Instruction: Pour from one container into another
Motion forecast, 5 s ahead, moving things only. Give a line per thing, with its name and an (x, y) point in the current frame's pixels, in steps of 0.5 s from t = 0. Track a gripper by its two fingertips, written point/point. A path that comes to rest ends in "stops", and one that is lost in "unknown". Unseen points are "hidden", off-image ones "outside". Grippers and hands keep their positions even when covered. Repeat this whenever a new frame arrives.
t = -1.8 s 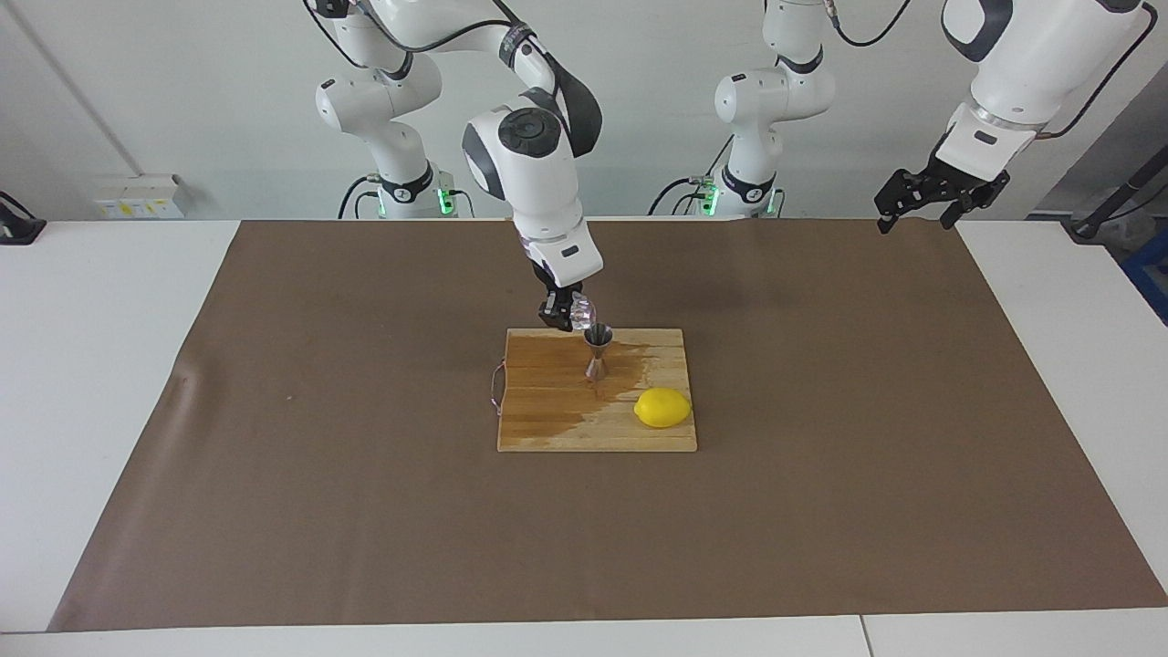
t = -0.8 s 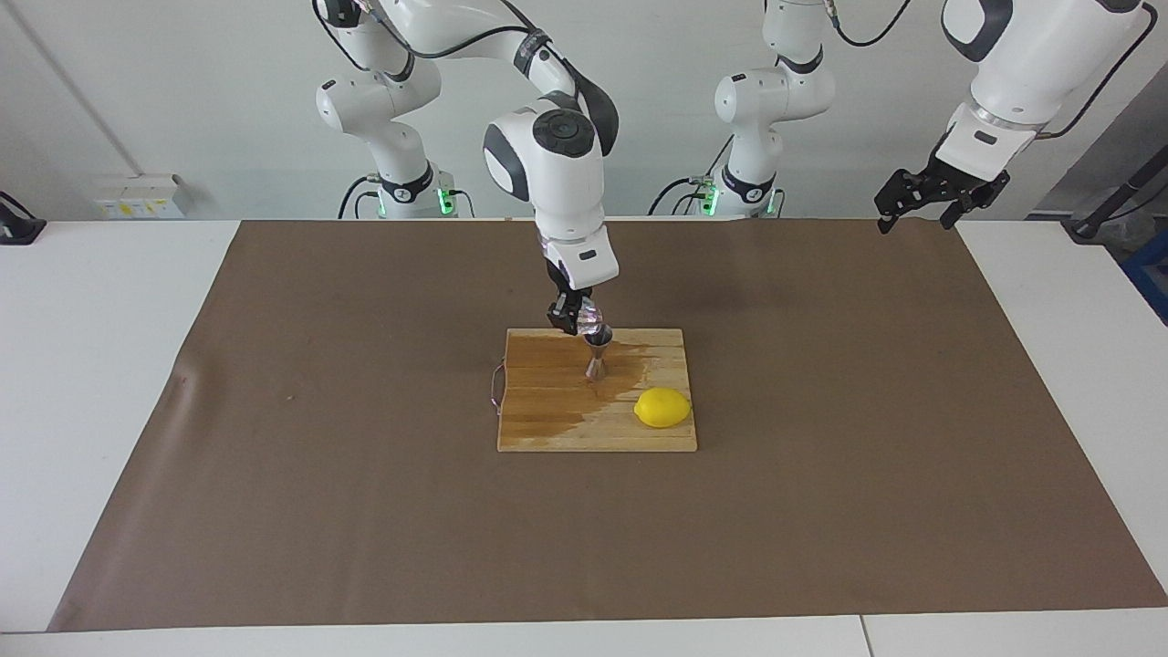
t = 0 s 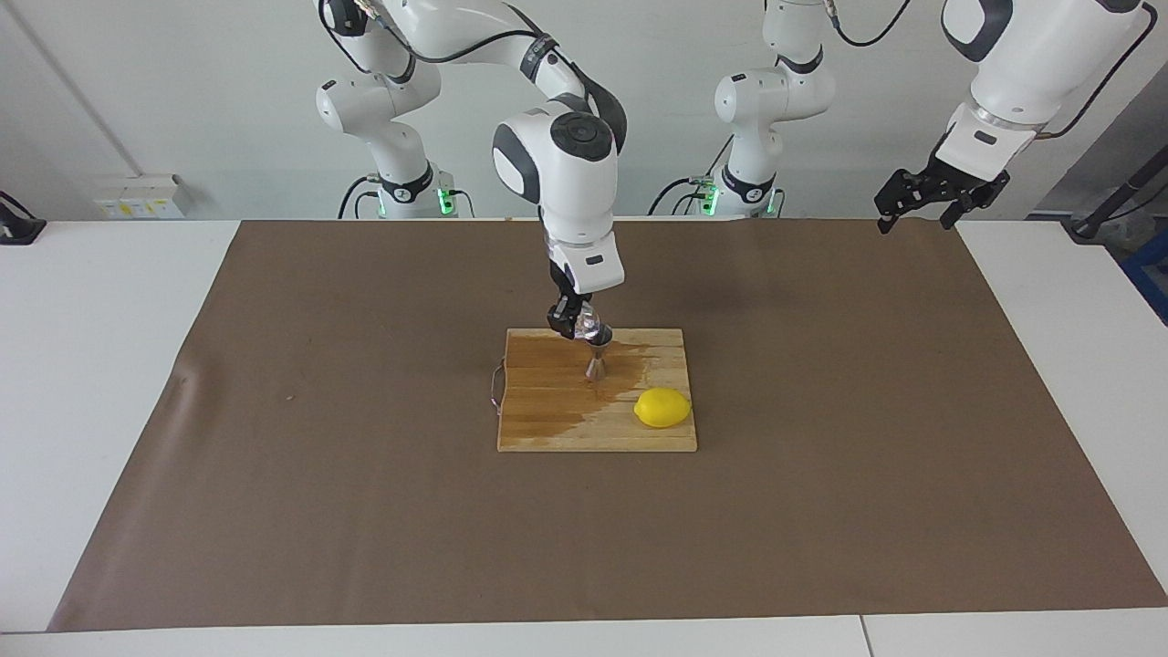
small clear glass: (586, 325) (587, 323) (588, 324) (588, 326) (588, 327) (590, 322) (568, 315) (460, 337) (368, 355) (332, 366) (341, 379)
robot's right gripper: (569, 336)/(581, 316) (570, 335)/(582, 315) (570, 336)/(581, 317) (570, 336)/(581, 317) (570, 337)/(581, 318) (570, 336)/(583, 316) (557, 331)/(572, 307) (449, 355)/(464, 328) (350, 382)/(363, 355) (320, 380)/(332, 355) (340, 397)/(349, 374)

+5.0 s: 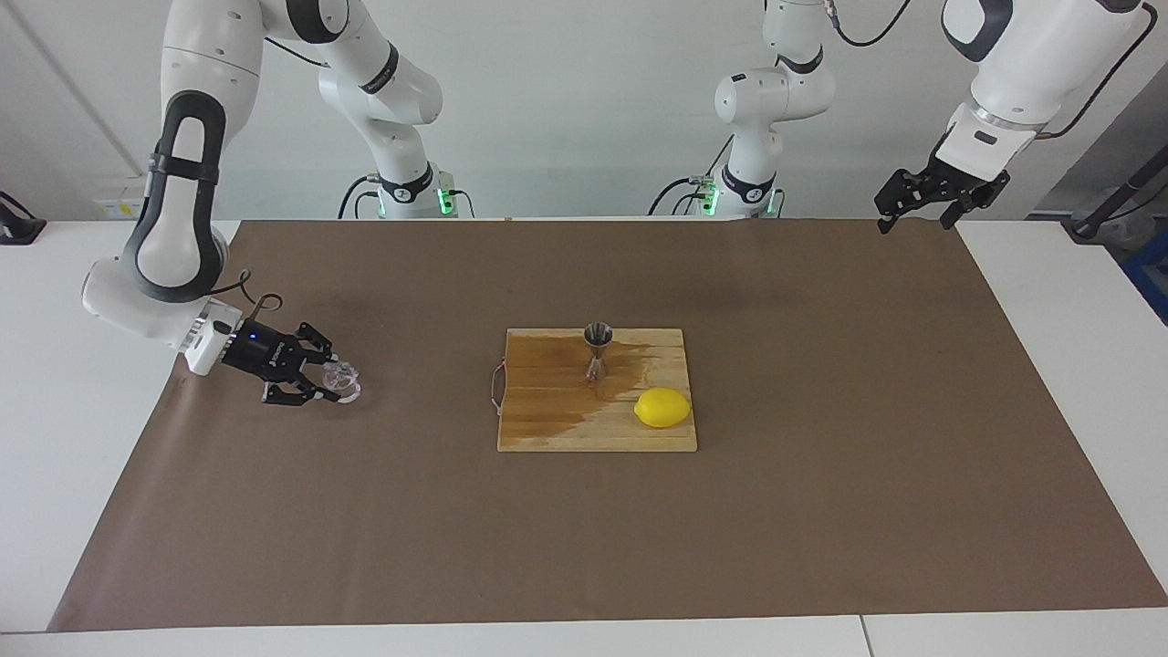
robot's right gripper: (340, 397)/(349, 374) (357, 397)/(364, 375) (362, 392)/(367, 370) (355, 390)/(361, 368) (346, 390)/(354, 368) (348, 391)/(355, 369) (346, 394)/(355, 368) (328, 400)/(347, 355) (313, 367)/(344, 318) (284, 343)/(332, 302) (257, 331)/(320, 307)

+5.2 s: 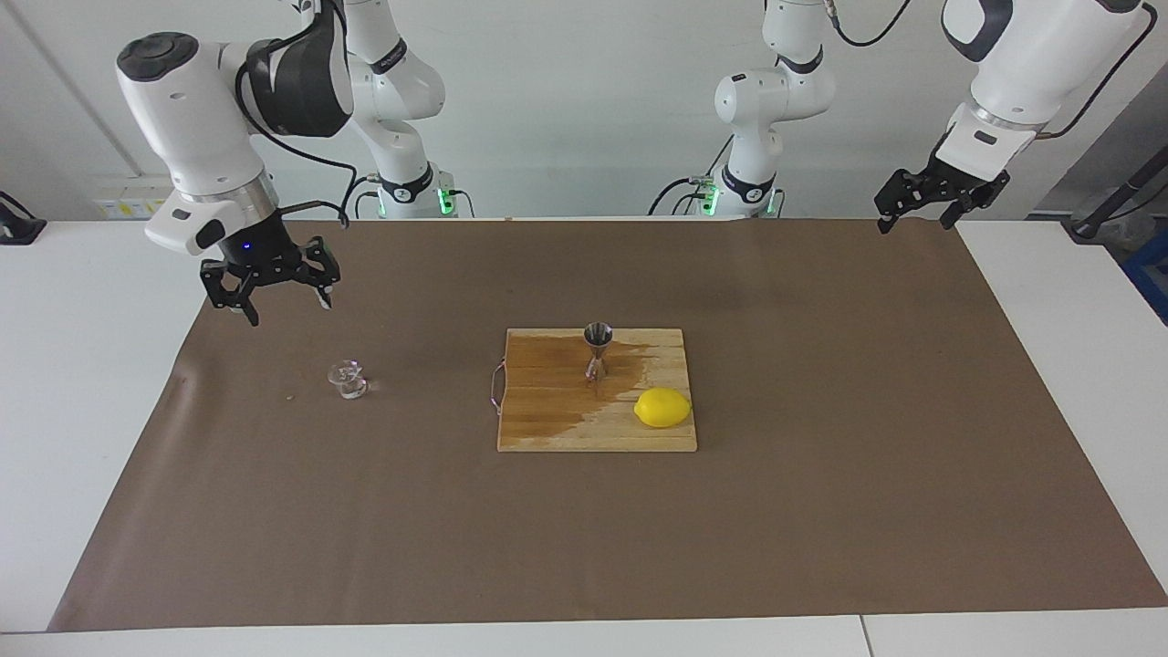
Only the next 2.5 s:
robot's right gripper: (259, 318)/(326, 304) (241, 268)/(312, 265) (224, 256)/(289, 265) (212, 247)/(278, 255) (221, 229)/(286, 236) (208, 241)/(276, 249)

